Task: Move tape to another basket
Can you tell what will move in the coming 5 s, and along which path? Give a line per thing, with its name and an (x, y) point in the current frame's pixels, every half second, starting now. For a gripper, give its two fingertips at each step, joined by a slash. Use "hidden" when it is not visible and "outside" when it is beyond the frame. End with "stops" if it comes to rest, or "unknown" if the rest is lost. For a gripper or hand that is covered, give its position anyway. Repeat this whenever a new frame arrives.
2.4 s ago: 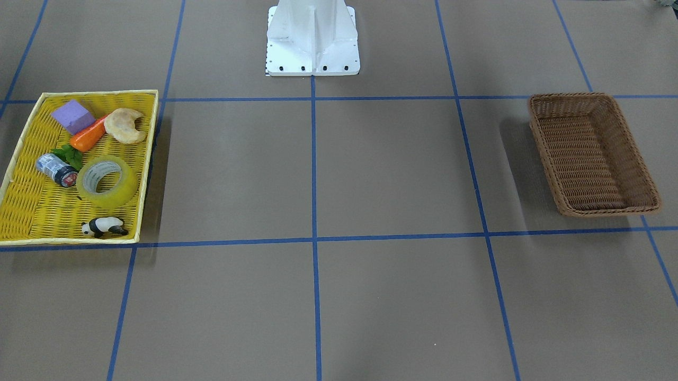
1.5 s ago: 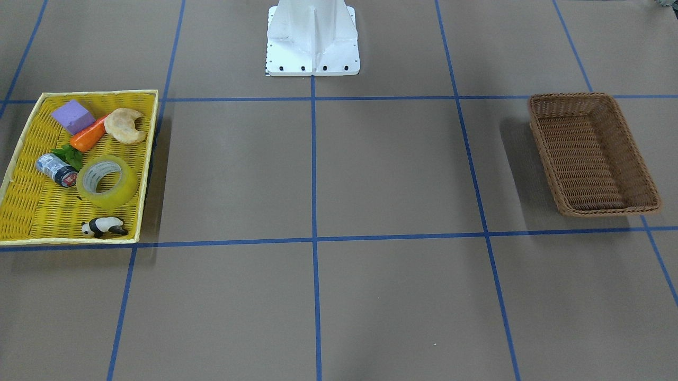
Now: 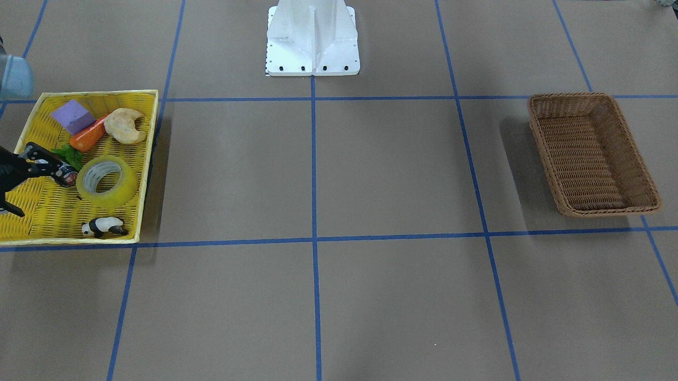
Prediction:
yellow tape roll: (107, 181) (106, 180) (106, 180) (105, 179) (98, 176) (107, 172) (182, 165) (258, 157) (323, 145) (382, 131) (441, 116)
left black gripper: (67, 178)/(22, 214) (74, 180)/(41, 208) (82, 182)/(60, 203) (89, 184)/(79, 197) (80, 183)/(69, 195) (88, 180)/(75, 191) (163, 170)/(150, 181) (238, 160)/(225, 171) (302, 146)/(290, 157) (361, 130)/(350, 142) (420, 114)/(410, 127)

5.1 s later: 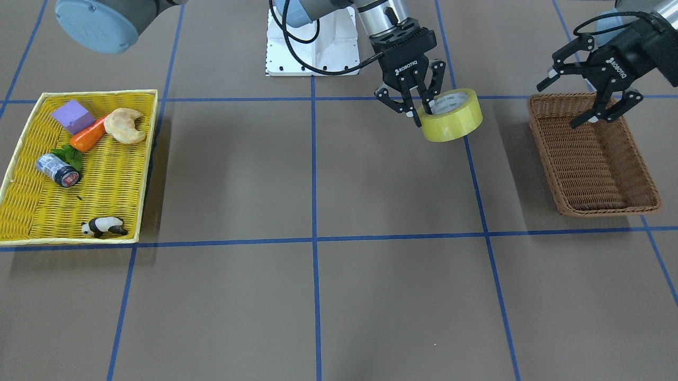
yellow tape roll: (450, 114) (462, 109) (474, 105) (484, 101) (484, 104) (484, 106) (497, 104) (517, 99) (544, 103) (584, 120) (623, 136)
left black gripper: (429, 112)/(418, 125) (441, 107)/(430, 120) (452, 102)/(442, 115) (462, 96)/(449, 111) (459, 90)/(434, 111) (457, 85)/(419, 110) (420, 111)/(375, 136) (364, 154)/(317, 176) (301, 191)/(250, 211) (229, 215)/(173, 235) (156, 240)/(95, 259)
right black gripper: (538, 88)/(573, 126) (523, 84)/(555, 123) (507, 80)/(537, 121) (494, 77)/(521, 118) (491, 83)/(515, 117) (488, 88)/(509, 115) (501, 88)/(521, 112) (521, 85)/(541, 107) (550, 89)/(571, 109) (590, 106)/(613, 121) (630, 123)/(655, 133)

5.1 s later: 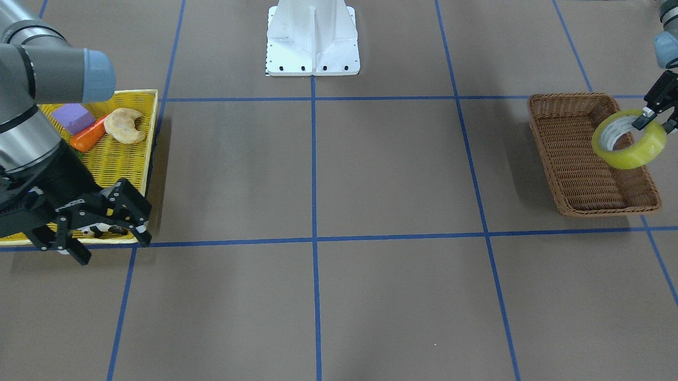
yellow tape roll: (629, 139) (630, 141) (631, 143) (612, 141) (585, 136) (580, 137) (581, 139) stops
right black gripper: (636, 126)/(661, 134) (641, 132)/(661, 137) (646, 137)/(661, 140) (645, 134)/(656, 139) (642, 128)/(650, 137) outside outside outside outside outside outside

